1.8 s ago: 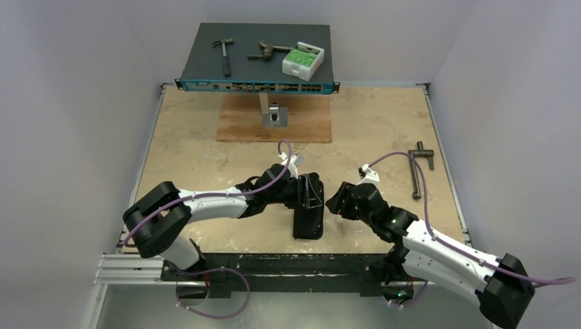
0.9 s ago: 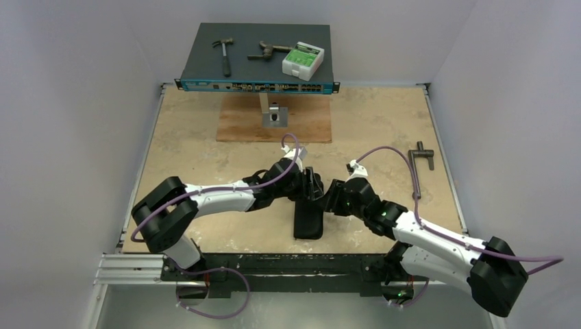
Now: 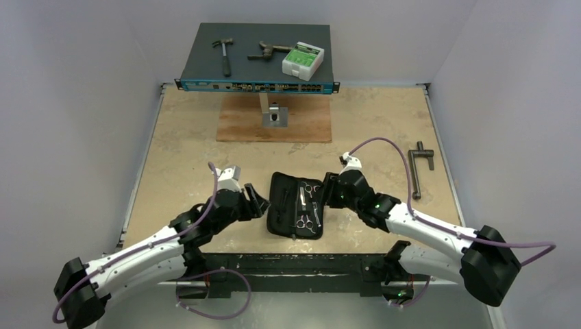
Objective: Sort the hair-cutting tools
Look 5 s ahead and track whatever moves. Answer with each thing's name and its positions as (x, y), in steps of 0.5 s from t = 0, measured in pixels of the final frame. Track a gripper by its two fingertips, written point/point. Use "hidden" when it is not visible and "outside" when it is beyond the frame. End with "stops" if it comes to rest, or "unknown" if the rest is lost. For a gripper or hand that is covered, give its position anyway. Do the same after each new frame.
black zip case with scissors: (296, 205) (296, 206) (296, 206) (296, 206) (296, 206) (309, 204) stops
robot's left gripper: (257, 203)/(269, 202) (251, 215)/(262, 213) (259, 213)/(270, 211) (262, 216)/(273, 214) (267, 209)/(278, 208) (265, 191)/(278, 189) (267, 227)/(279, 230) (290, 229)/(299, 233) (295, 230)/(302, 233) (296, 230)/(298, 231) (296, 231)/(296, 231)
robot's right gripper: (315, 194)/(324, 195) (325, 187)/(333, 188) (321, 189)/(327, 190) (323, 196)/(325, 196) (323, 198)/(323, 198) (338, 198)/(338, 198) (339, 202)/(339, 202) stops

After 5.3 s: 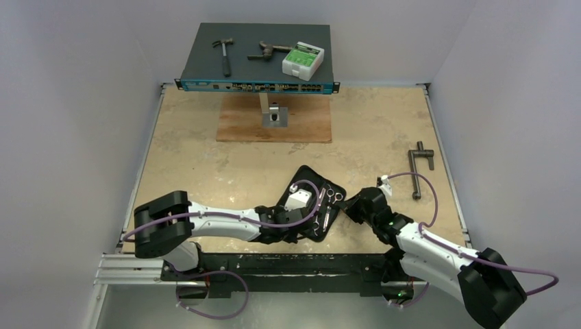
robot's left gripper: (294, 232)/(294, 232) (288, 237)/(288, 237) (279, 231)/(279, 231) (274, 222)/(274, 223) (275, 215)/(275, 215) (277, 205)/(277, 205) (273, 201)/(274, 201) (258, 218)/(267, 218) (271, 221)/(279, 222) (276, 217)/(281, 217) (278, 217)/(281, 217)
robot's right gripper: (340, 205)/(340, 205) (340, 205)/(340, 205) (336, 194)/(345, 200) (326, 176)/(339, 177) (329, 179)/(338, 180) (337, 183)/(339, 183) (338, 188)/(338, 188) (337, 198)/(337, 198) stops

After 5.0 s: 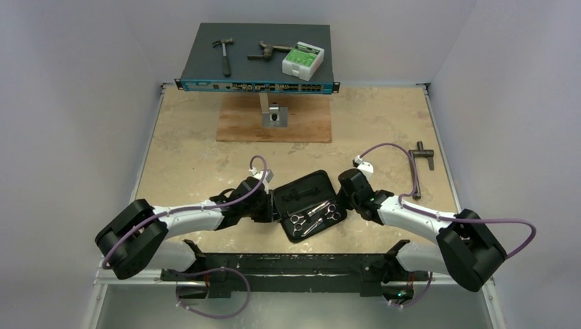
robot's left gripper: (278, 217)/(281, 217) (278, 220)/(281, 220) (276, 223)/(280, 223) (279, 223)/(280, 223) (278, 226)/(278, 226) (269, 231)/(269, 231) (266, 231)/(268, 231) (273, 223)/(281, 223) (276, 227)/(280, 227) (277, 229)/(281, 229) (280, 230)/(281, 230)

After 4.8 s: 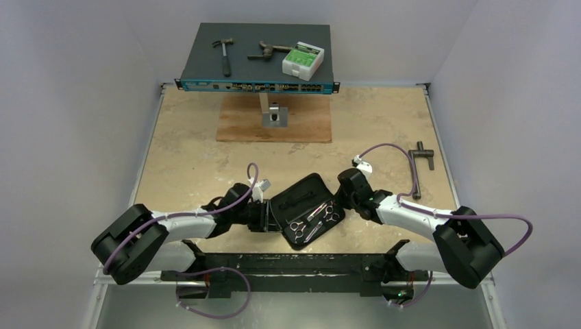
robot's left gripper: (279, 230)/(282, 230) (281, 230)/(281, 230) (278, 229)/(278, 229) (271, 233)/(271, 233) (267, 231)/(269, 231) (267, 224)/(274, 224) (267, 221)/(275, 221) (270, 218)/(278, 218) (273, 215)/(281, 215) (273, 215)/(281, 215) (268, 213)/(278, 213)
robot's right gripper: (335, 197)/(335, 197) (335, 197)/(335, 197) (335, 196)/(335, 196) (335, 196)/(335, 196) (336, 194)/(338, 195) (333, 186)/(341, 188) (332, 186)/(339, 188) (329, 187)/(337, 187) (329, 188)/(335, 188) (325, 188)/(331, 188) (328, 187)/(328, 187)

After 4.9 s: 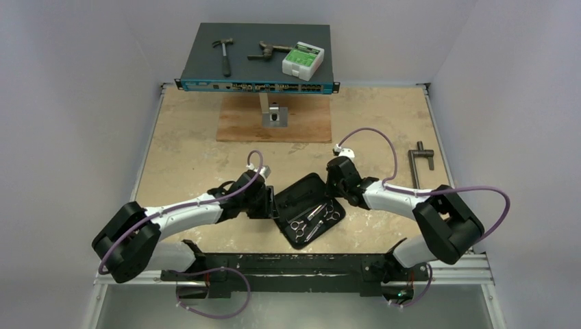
robot's left gripper: (271, 215)/(279, 215) (264, 211)/(275, 211) (267, 207)/(278, 209) (270, 205)/(282, 208) (271, 204)/(285, 207) (274, 205)/(283, 206) (272, 205)/(278, 205) (269, 205)/(275, 205) (267, 206)/(272, 206) (264, 207)/(270, 207) (243, 213)/(248, 213)

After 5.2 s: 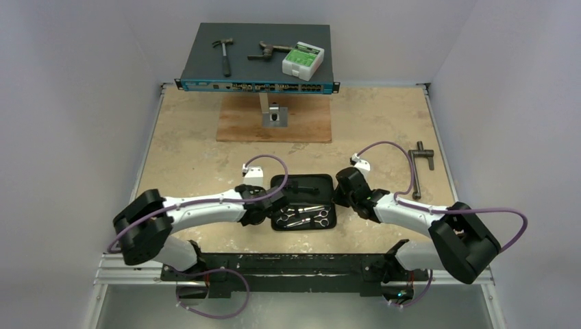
robot's left gripper: (243, 210)/(250, 209) (261, 202)/(275, 203) (263, 201)/(277, 202) (262, 200)/(276, 200) (263, 198)/(278, 199) (263, 198)/(277, 199) (263, 197)/(276, 198) (260, 197)/(272, 197) (245, 198)/(257, 198) (241, 203)/(252, 201) (252, 184)/(265, 180)

